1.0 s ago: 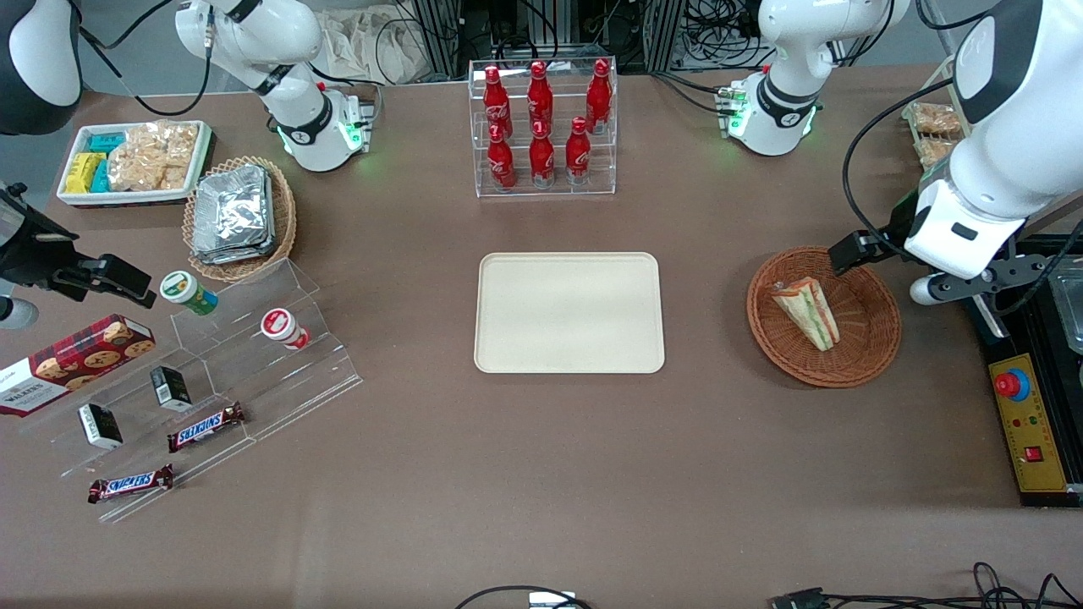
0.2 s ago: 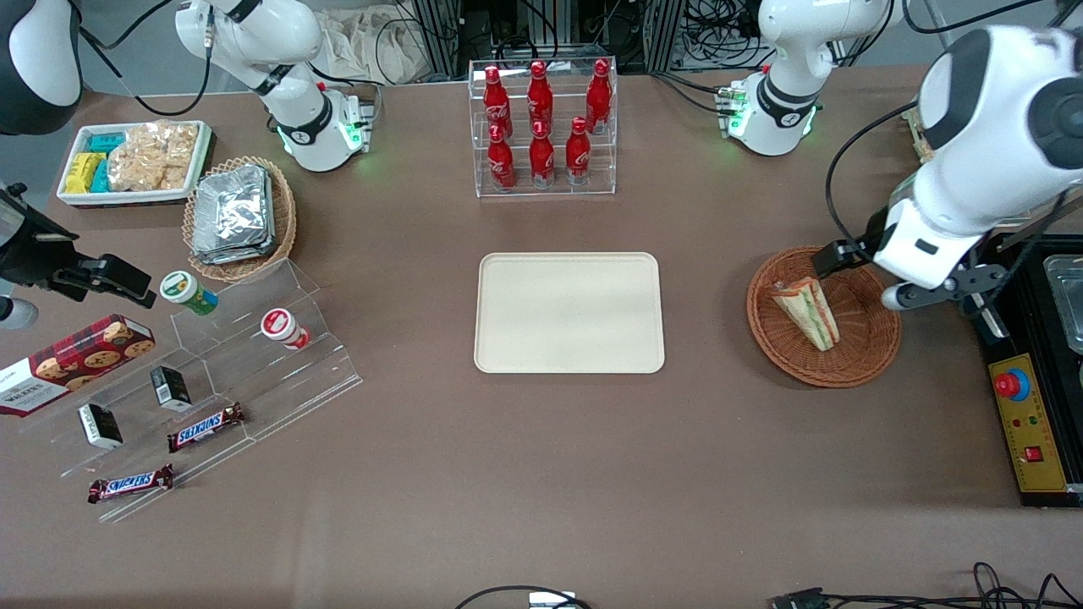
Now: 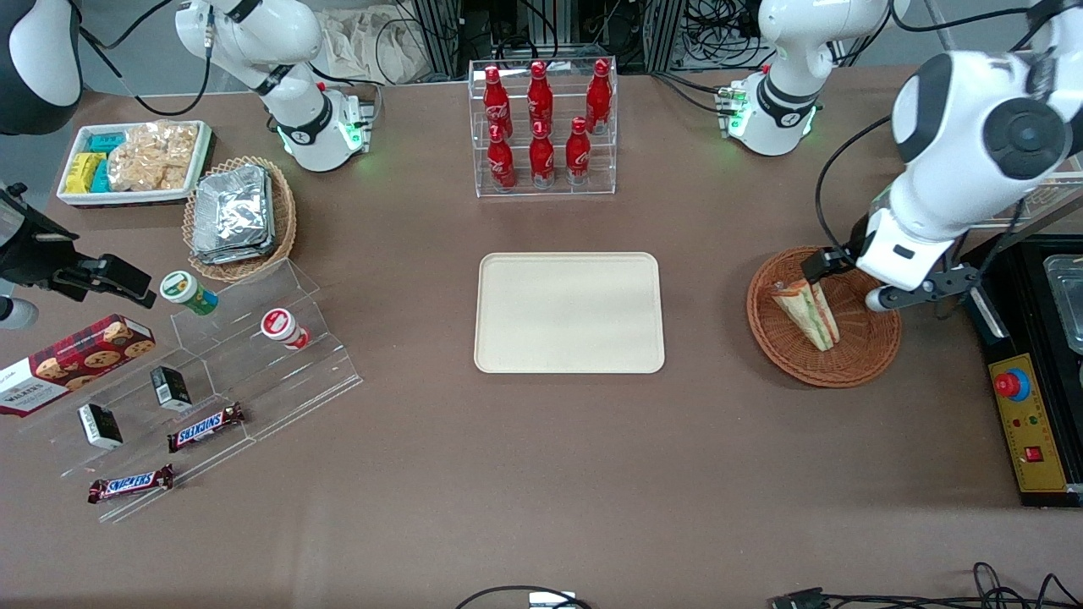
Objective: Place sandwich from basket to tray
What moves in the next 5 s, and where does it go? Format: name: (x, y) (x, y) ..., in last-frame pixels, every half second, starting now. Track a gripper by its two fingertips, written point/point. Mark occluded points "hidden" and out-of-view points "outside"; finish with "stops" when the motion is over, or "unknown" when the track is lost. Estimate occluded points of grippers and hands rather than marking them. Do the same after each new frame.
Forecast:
wrapped triangular sandwich: (807, 313) (807, 313) (807, 313) (807, 313) (808, 313) (817, 310) (879, 259) (855, 254) (714, 266) (656, 294) (633, 312)
gripper: (811, 279)/(866, 264) (802, 291)/(845, 272) (797, 304)/(835, 284) (787, 310)/(823, 291) (794, 307)/(810, 299) (809, 299)/(817, 295) (867, 248)/(878, 244) (873, 244)/(886, 241) (678, 230)/(690, 228) (641, 274)/(653, 273) (624, 292)/(633, 292)

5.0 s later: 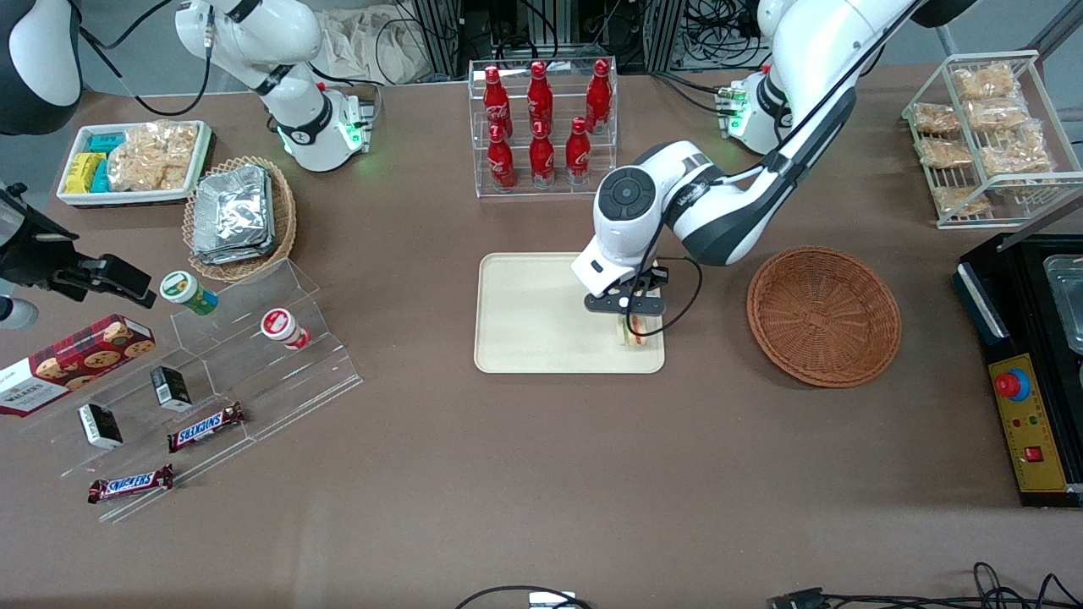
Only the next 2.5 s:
gripper: (624, 291)/(634, 292) (622, 301)/(632, 302) (622, 303)/(638, 304) (617, 304)/(663, 303) (658, 269)/(714, 262) (841, 256)/(905, 249)

